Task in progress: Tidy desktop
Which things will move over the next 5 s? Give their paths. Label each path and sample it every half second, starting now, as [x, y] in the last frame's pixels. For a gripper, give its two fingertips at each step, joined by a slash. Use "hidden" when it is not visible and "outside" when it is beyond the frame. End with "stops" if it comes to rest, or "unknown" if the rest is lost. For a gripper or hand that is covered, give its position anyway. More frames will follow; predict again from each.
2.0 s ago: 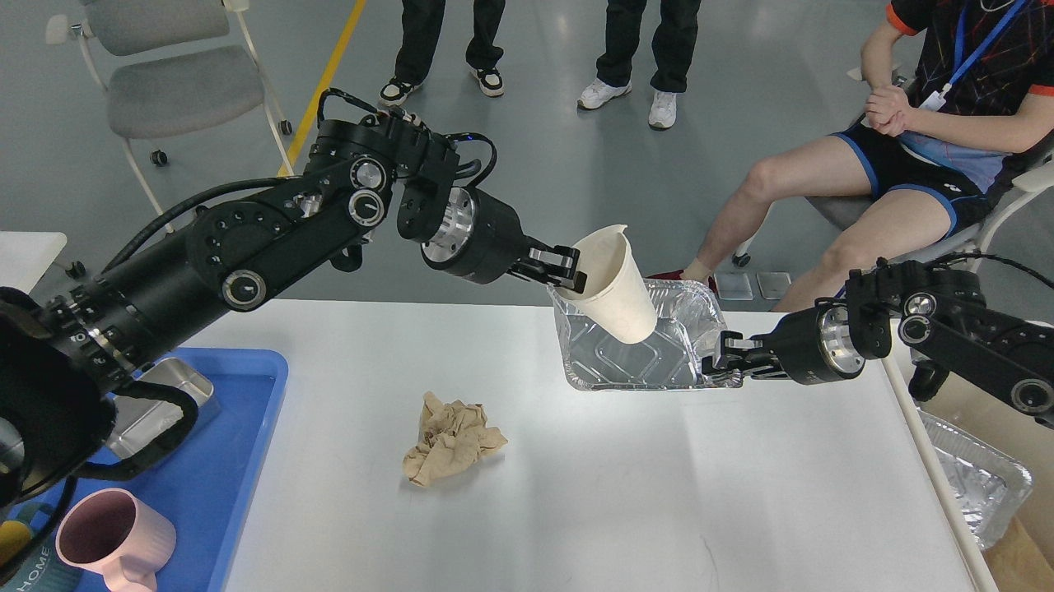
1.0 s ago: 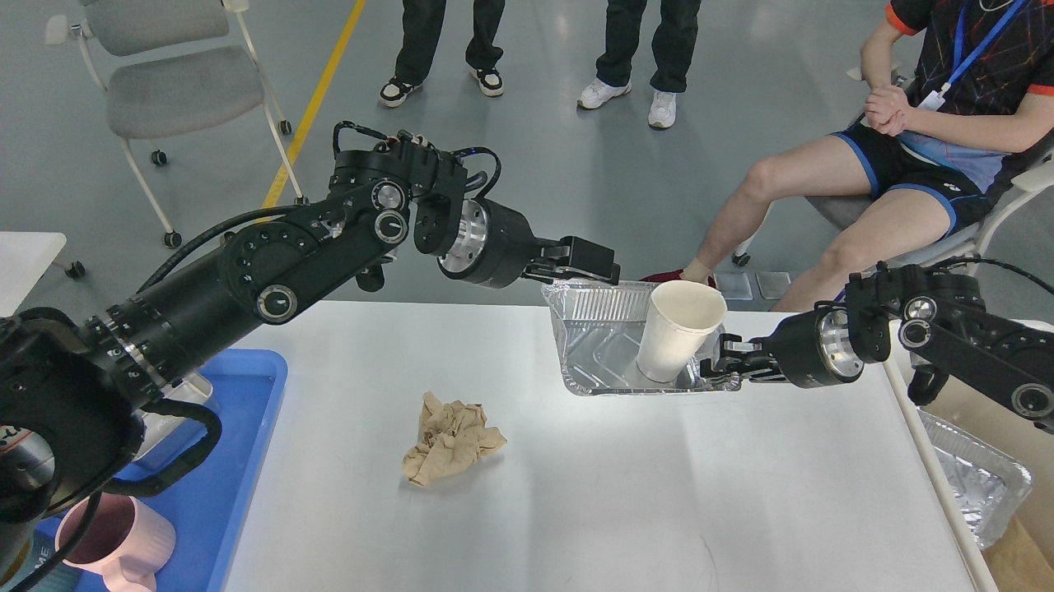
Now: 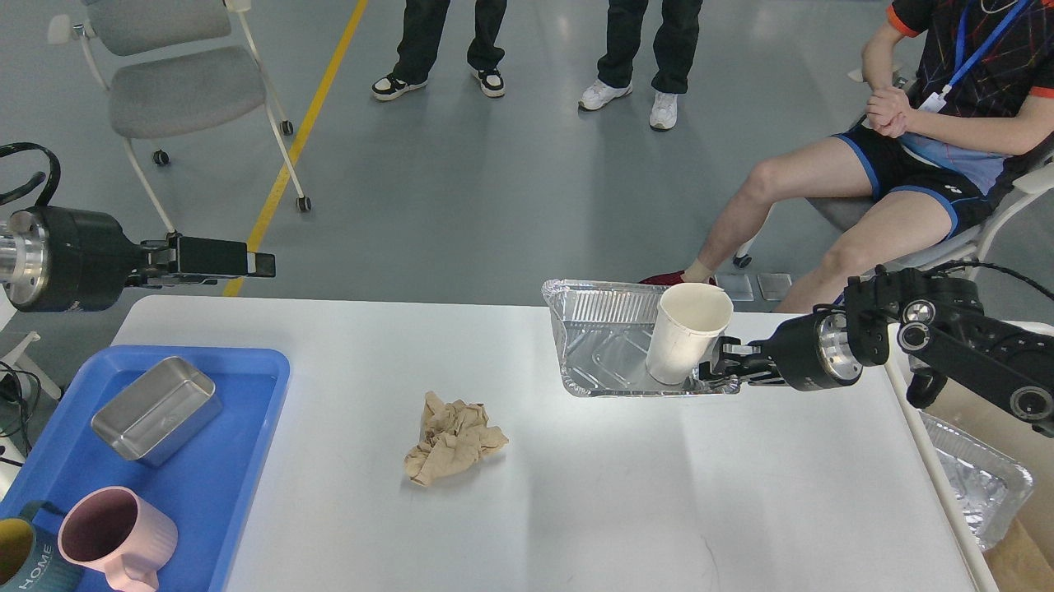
crumpled brown paper: [451, 441] [451, 441] [451, 441] [451, 441] [452, 441] [470, 444] [481, 449] [493, 446] [479, 420] [421, 371] [315, 250]
robot's left gripper: [274, 264]/[220, 273] [310, 309]/[262, 322] [440, 393]/[391, 406] [445, 407]/[397, 425] [470, 416]/[426, 434] [488, 441]/[452, 452] [482, 441]/[470, 443] [477, 434]/[477, 434] [459, 400]/[459, 400] [382, 320]/[382, 320] [290, 220]/[289, 220]

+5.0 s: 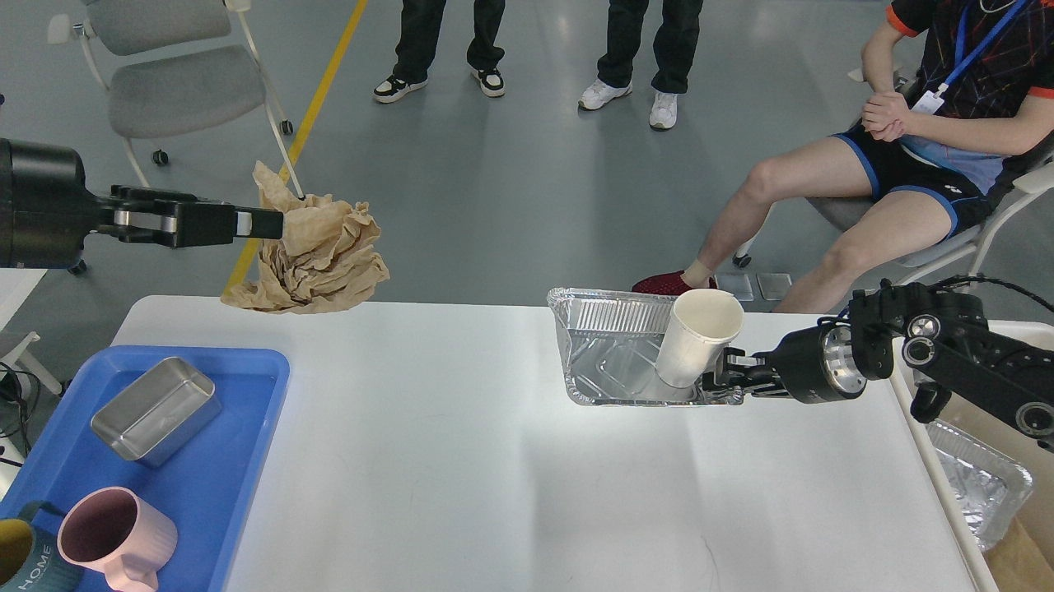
white paper cup: [697, 337] [697, 336] [704, 331] [722, 324] [721, 321] [721, 319] [752, 296] [815, 250] hidden hidden [984, 486]
aluminium foil tray: [644, 347] [644, 345] [648, 345] [649, 344] [649, 344] [649, 344] [685, 319] [844, 276] [1009, 319] [984, 419] [969, 482]
crumpled brown paper: [311, 250] [433, 235] [570, 275] [655, 344] [662, 352] [662, 352] [694, 329] [839, 277] [997, 301] [959, 394] [935, 454]
robot's left gripper: [290, 221]/[289, 221] [438, 205]/[437, 205] [578, 246]/[577, 245] [629, 301]/[585, 293] [637, 232]/[591, 252] [369, 122]/[391, 182] [278, 194]/[322, 243] [281, 197]/[325, 246] [284, 198]/[328, 247] [283, 206]/[326, 255] [280, 206]/[323, 255]
robot's right gripper: [701, 380]/[701, 380] [701, 378]/[701, 378] [708, 377]/[708, 377] [705, 375]/[705, 375] [703, 375]/[703, 375] [704, 376]/[704, 376] [710, 371]/[710, 371] [929, 304]/[929, 304] outside outside outside

